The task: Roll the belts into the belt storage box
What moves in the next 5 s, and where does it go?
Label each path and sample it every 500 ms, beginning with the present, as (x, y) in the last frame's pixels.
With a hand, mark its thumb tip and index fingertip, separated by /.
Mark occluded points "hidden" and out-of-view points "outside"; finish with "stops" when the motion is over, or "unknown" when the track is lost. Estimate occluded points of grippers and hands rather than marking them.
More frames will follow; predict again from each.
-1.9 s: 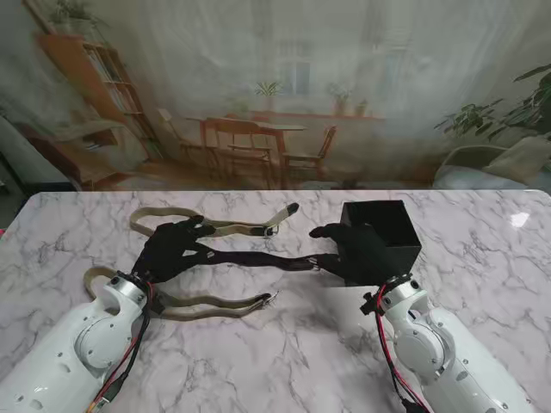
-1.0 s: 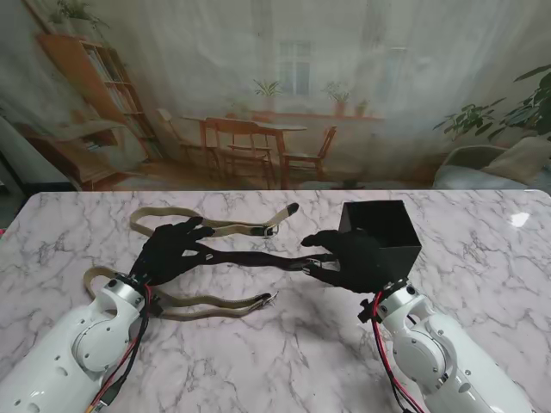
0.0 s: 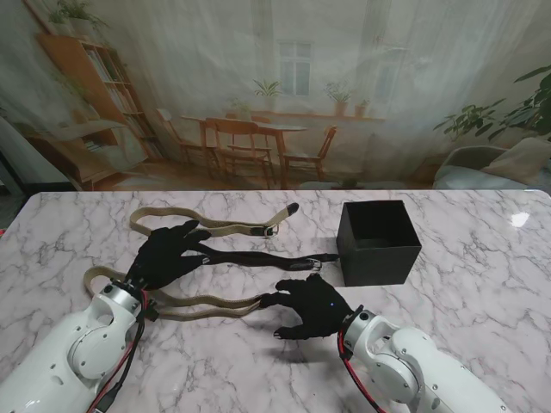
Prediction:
tan woven belt: (172, 299) (172, 299) (172, 299) (174, 299) (175, 300) (177, 300) (180, 301) (188, 305) (198, 306) (206, 303) (209, 302)
left hand: (209, 260)/(211, 234) (211, 261)/(212, 235) (211, 261)/(213, 235) (211, 261)/(213, 235) (212, 261)/(213, 235) (212, 261)/(214, 236) (213, 262)/(215, 236) (219, 267)/(223, 242) (228, 314)/(245, 268) (198, 356)/(226, 303) (195, 343)/(214, 315)
right hand: (275, 335)/(261, 303) (265, 337)/(251, 304) (261, 337)/(247, 304) (263, 335)/(250, 303) (267, 333)/(255, 302) (273, 326)/(260, 300) (275, 315)/(267, 299) (282, 313)/(278, 300) (293, 305)/(291, 292) (302, 292)/(302, 279) (307, 291)/(307, 278)

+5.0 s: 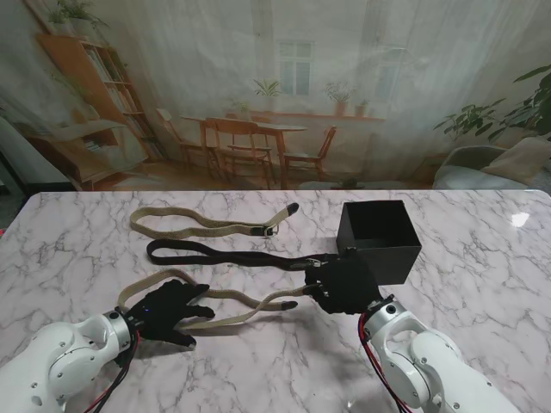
tan woven belt: (209, 302) (215, 300) (222, 298) (226, 294) (230, 288) (239, 309) (244, 315) (243, 316) (242, 316) (242, 313) (242, 311)
left hand: (195, 343)/(214, 315) (167, 330)/(180, 309) (139, 318)/(146, 303) (131, 308)/(136, 296) (133, 299)/(139, 287) (158, 324)/(165, 310) (164, 325)/(170, 304) (182, 300)/(188, 278) (199, 278)/(205, 256) (205, 279)/(207, 256) (211, 281)/(209, 256)
right hand: (307, 291)/(307, 278) (325, 290)/(325, 277) (343, 289)/(343, 276) (357, 286)/(358, 275) (369, 284)/(371, 272) (387, 300)/(391, 287) (397, 319)/(396, 305) (394, 324)/(395, 300) (389, 324)/(392, 293) (388, 320)/(385, 298) (387, 317)/(378, 301)

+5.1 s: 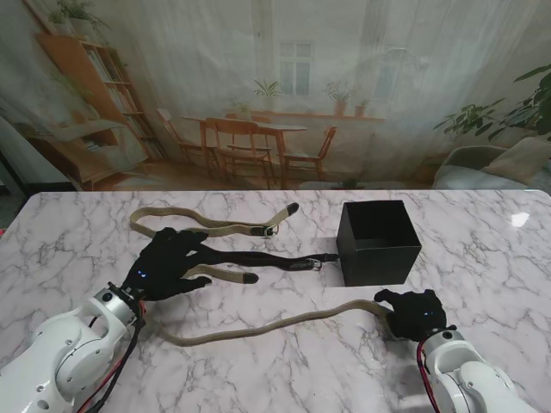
right hand: (387, 317)/(375, 299) (385, 315)/(363, 300) (381, 315)/(360, 300) (373, 326)/(378, 311) (381, 359)/(378, 321) (399, 342)/(376, 317) (384, 336)/(374, 320) (376, 339)/(371, 326) (371, 331)/(367, 312) (365, 322)/(349, 299) (364, 323)/(353, 316)

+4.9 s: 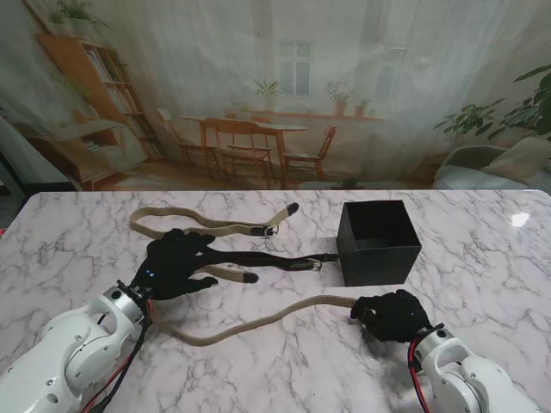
tan woven belt: (247, 308) (250, 309) (252, 309) (252, 309) (253, 310) (255, 307) (257, 309) (259, 310) (261, 311) (264, 311) (267, 311)
right hand: (362, 319)/(352, 315) (375, 336)/(358, 322) (376, 339)/(360, 322) (370, 336)/(359, 320) (361, 329)/(351, 309) (355, 325)/(338, 304) (348, 340)/(348, 322) (362, 343)/(350, 325) (374, 343)/(349, 324) (364, 339)/(346, 320) (353, 334)/(342, 316)

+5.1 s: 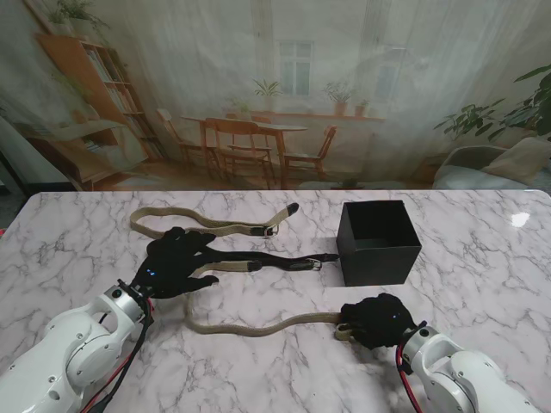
tan woven belt: (268, 311) (268, 310) (270, 311) (273, 310) (274, 311) (277, 312) (280, 311) (283, 310) (287, 310) (292, 311) (290, 314)
right hand: (351, 333)/(342, 315) (352, 333)/(327, 314) (360, 344)/(335, 324) (369, 345)/(339, 322) (362, 345)/(339, 324) (349, 344)/(335, 320) (340, 338)/(325, 313) (341, 335)/(317, 315) (353, 341)/(325, 320) (357, 345)/(332, 325) (347, 346)/(330, 328)

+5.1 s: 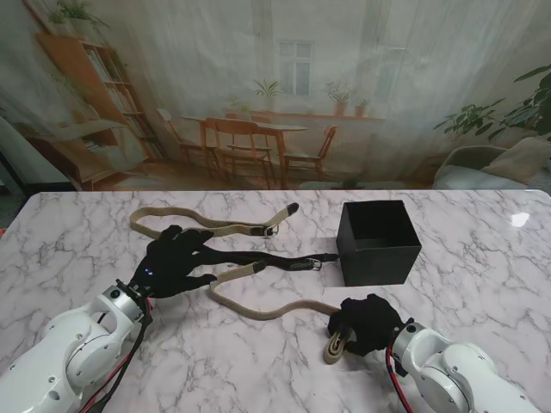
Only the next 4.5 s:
tan woven belt: (290, 314) (292, 320) (293, 316) (296, 317) (302, 322) (301, 323) (301, 323) (299, 324) (298, 320) (299, 316)
right hand: (346, 346)/(330, 329) (337, 342)/(328, 313) (333, 335)/(309, 313) (331, 342)/(323, 331) (356, 353)/(323, 336) (347, 352)/(321, 333) (338, 350)/(319, 331) (332, 348)/(318, 324) (328, 343)/(305, 313) (322, 336)/(303, 319)

